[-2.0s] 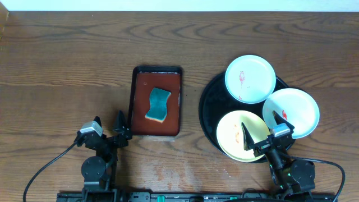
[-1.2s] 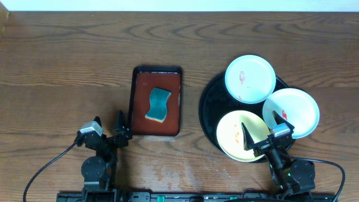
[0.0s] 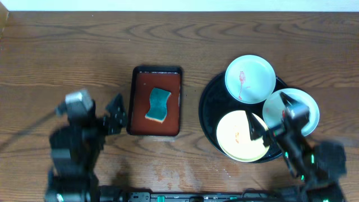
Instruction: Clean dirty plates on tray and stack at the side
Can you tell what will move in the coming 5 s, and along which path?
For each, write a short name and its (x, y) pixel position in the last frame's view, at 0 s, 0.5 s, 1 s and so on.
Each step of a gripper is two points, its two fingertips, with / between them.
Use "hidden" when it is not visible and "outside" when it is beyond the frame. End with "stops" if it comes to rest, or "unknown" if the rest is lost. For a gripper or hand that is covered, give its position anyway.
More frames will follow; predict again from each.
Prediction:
green and yellow sponge: (158, 105) (158, 105) (158, 105) (159, 105) (158, 102) (168, 96) (194, 97) (225, 111) (224, 104) (232, 104) (224, 108)
yellow plate: (243, 136) (243, 136) (243, 136) (243, 136) (243, 135) (239, 128) (230, 115) stops
pale green plate with long smear: (250, 79) (250, 79) (250, 79) (250, 79) (250, 79) (252, 77) (255, 71) (257, 72) (263, 74) (263, 74) (260, 73)
robot's left gripper: (95, 98)/(120, 93) (118, 101)/(144, 94) (146, 108)/(164, 107) (159, 107)/(161, 107) (156, 98)/(157, 98) (155, 95)/(156, 95) (190, 96)/(191, 96) (223, 121)/(224, 121) (209, 107)/(211, 107) (232, 106)/(233, 106) (212, 112)/(214, 112)
robot's right gripper: (246, 107)/(277, 92) (223, 90)/(247, 79) (253, 101)/(270, 102) (258, 119)/(274, 123) (261, 132)/(273, 137) (262, 124)/(262, 124) (253, 121)/(253, 121) stops

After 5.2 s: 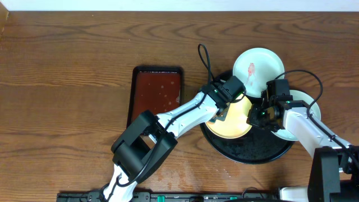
green and yellow sponge: (221, 109) (235, 116) (233, 114) (227, 103) (231, 99) (235, 105) (223, 109) (193, 100) (166, 99) (164, 107) (164, 107)
yellow plate: (229, 114) (230, 114) (230, 111) (229, 108) (229, 107) (228, 110) (225, 114) (226, 114) (231, 108) (241, 97) (237, 98)
pale green plate with long smear: (259, 72) (260, 73) (265, 75) (271, 79) (273, 81) (272, 80) (267, 77) stops
pale green plate: (293, 116) (293, 117) (292, 122) (290, 129) (289, 133) (290, 130) (292, 126) stops
robot's left gripper: (211, 108)/(213, 108) (244, 118)/(246, 118) (227, 114)/(228, 115) (207, 98)/(209, 98) (226, 96)/(228, 97) (240, 105)/(241, 106) (214, 111)/(215, 111) (184, 90)/(185, 91) (159, 99)/(164, 99) (154, 91)/(171, 90) (150, 91)/(172, 89)
robot's right gripper: (252, 120)/(252, 120) (252, 119)/(252, 119) (252, 119)/(252, 119) (250, 118)/(250, 118) (251, 118)/(251, 118) (252, 118)/(252, 118) (250, 118)/(250, 118) (251, 118)/(252, 118) (252, 112)/(252, 112) (269, 95)/(269, 95) (256, 94)/(256, 94)

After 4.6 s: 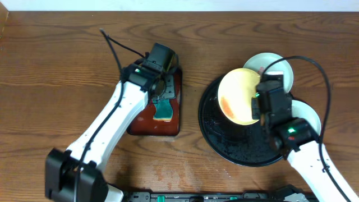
yellow plate: (242, 97) (236, 99) (233, 98) (233, 96) (234, 96) (243, 91) (274, 83) (306, 86) (327, 99) (338, 105) (338, 105)
robot's right gripper: (269, 95)/(269, 95) (255, 94)/(255, 94) (250, 95)/(250, 95) (250, 94)/(250, 94) (251, 93)/(251, 93) (252, 93)/(252, 93) (289, 83)/(289, 83) outside (353, 116)/(358, 128) (326, 106)/(338, 115) (314, 125)/(327, 133)

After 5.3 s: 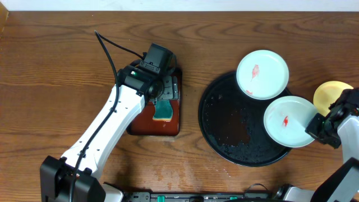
green and yellow sponge: (164, 107) (164, 107) (164, 107) (164, 107) (164, 106) (163, 106) (164, 103) (163, 108) (164, 110) (166, 109) (196, 99)
pale green plate: (292, 122) (278, 119) (237, 118) (236, 120) stops
robot's left gripper: (149, 91)/(173, 89) (149, 91)/(173, 89) (149, 91)/(173, 89) (149, 91)/(173, 89) (160, 108)/(172, 107) (159, 108)/(169, 106) (164, 105)/(165, 105) (155, 112)/(169, 111) (161, 107)/(167, 107) (162, 108)/(163, 108) (199, 92)/(200, 92)
robot's right gripper: (317, 136)/(317, 136) (306, 119)/(306, 119) (261, 124)/(261, 124) (260, 114)/(268, 115) (260, 108)/(269, 108) (270, 110)/(278, 112) (274, 116)/(281, 118) (265, 117)/(270, 119) (264, 117)/(270, 118) (265, 121)/(272, 122) (252, 120)/(257, 120)

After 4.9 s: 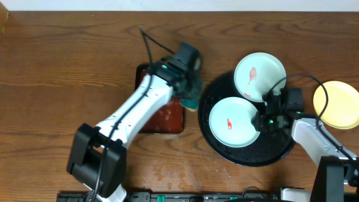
green and yellow sponge: (191, 96) (223, 114) (224, 117) (222, 112) (229, 110) (220, 112) (228, 117) (236, 122) (218, 112) (181, 89) (168, 98)
pale green plate with long smear: (260, 77) (260, 77) (261, 78) (264, 79) (267, 80) stops
pale green plate: (235, 122) (232, 121) (231, 120) (228, 118) (228, 117) (228, 116) (228, 116) (228, 116) (227, 115) (227, 115) (237, 113)
robot's left gripper: (192, 90)/(194, 91) (228, 112)/(230, 112) (218, 117)/(219, 117) (219, 106)/(220, 106) (235, 115)/(236, 115) (212, 118)/(213, 118) (229, 107)/(230, 108) (239, 120)/(240, 121) (207, 107)/(208, 108) (176, 79)/(177, 79) (160, 99)/(165, 99)
robot's right gripper: (252, 121)/(258, 122) (255, 118)/(255, 118) (255, 118)/(255, 118) (252, 119)/(252, 119) (252, 119)/(252, 119) (252, 119)/(252, 119) (252, 119)/(252, 119) (252, 118)/(252, 118) (252, 118)/(252, 118) (251, 118)/(251, 118) (266, 112)/(266, 112)

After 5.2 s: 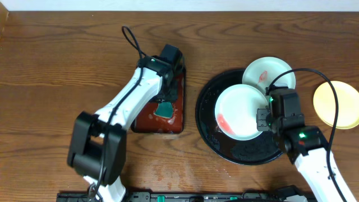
pale green plate: (242, 112) (236, 103) (228, 93) (235, 90) (236, 90) (236, 90) (240, 91) (244, 92) (278, 95) (319, 100) (344, 102)
robot's left gripper: (157, 96)/(169, 96) (145, 88)/(169, 87) stops
robot's right gripper: (269, 109)/(269, 109) (265, 103)/(265, 103) (251, 89)/(251, 89) (255, 87)/(255, 87) (256, 87)/(256, 87) (257, 87)/(257, 87) (262, 88)/(262, 88) (265, 91)/(265, 91) (287, 90)/(287, 90) outside outside

